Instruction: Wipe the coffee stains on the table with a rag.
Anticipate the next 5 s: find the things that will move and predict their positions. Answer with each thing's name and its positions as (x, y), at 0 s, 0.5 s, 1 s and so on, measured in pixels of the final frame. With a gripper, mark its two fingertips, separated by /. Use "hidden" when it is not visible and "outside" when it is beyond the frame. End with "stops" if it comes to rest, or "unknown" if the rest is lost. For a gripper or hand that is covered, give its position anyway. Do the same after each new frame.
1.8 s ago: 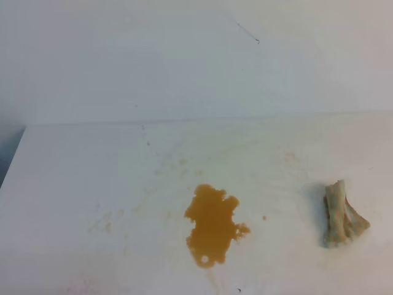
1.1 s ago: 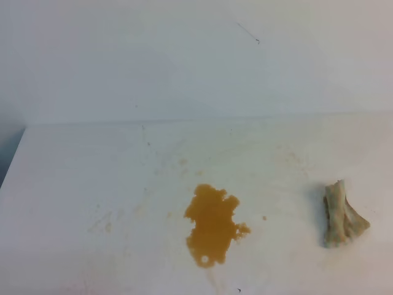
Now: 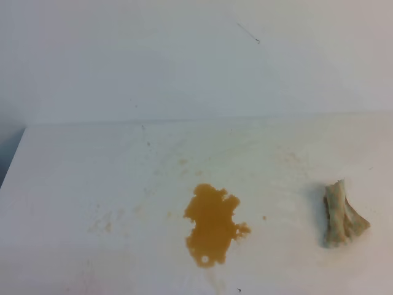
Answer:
stained rag: (343, 216) (343, 216) (343, 216) (343, 216) (334, 215) (319, 214) (246, 248) (197, 258) (202, 224) (193, 211) (179, 203)
black robot gripper: outside outside outside (341, 203)/(335, 194) (330, 203)/(325, 194) (312, 202)/(307, 194) (244, 243)/(237, 235) (198, 256)/(191, 249) (204, 221)/(199, 213) (197, 207)/(191, 200) (185, 200)/(179, 193)

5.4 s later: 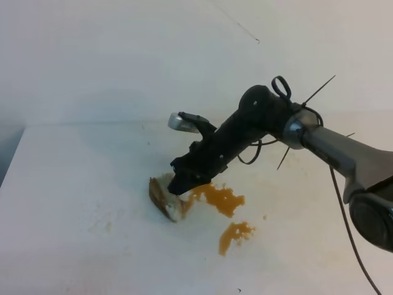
stained rag: (168, 197) (222, 177) (249, 145) (255, 107) (294, 82) (271, 133) (248, 183) (211, 208) (211, 189) (250, 190) (230, 221)
black robot gripper: (176, 194)/(169, 187) (229, 172)/(223, 165) (249, 137)/(240, 127) (259, 102)/(252, 93) (301, 78)/(294, 69) (274, 133)/(271, 124) (247, 187)/(248, 178) (208, 210)/(210, 201) (207, 190)/(209, 182) (246, 192)/(248, 183) (225, 223)/(228, 214)

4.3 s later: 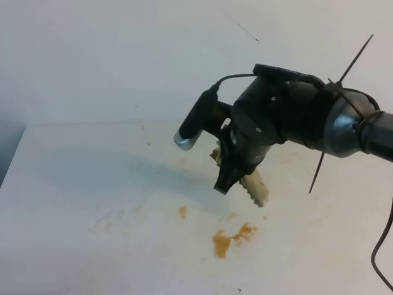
stained rag: (241, 174) (263, 214) (180, 230) (234, 213) (289, 196) (314, 189) stops
black robot gripper: (237, 175)/(239, 167) (259, 217)/(262, 208) (176, 232)/(178, 223) (231, 202)/(236, 187) (287, 171)/(294, 151) (345, 138)/(356, 109) outside outside outside outside outside

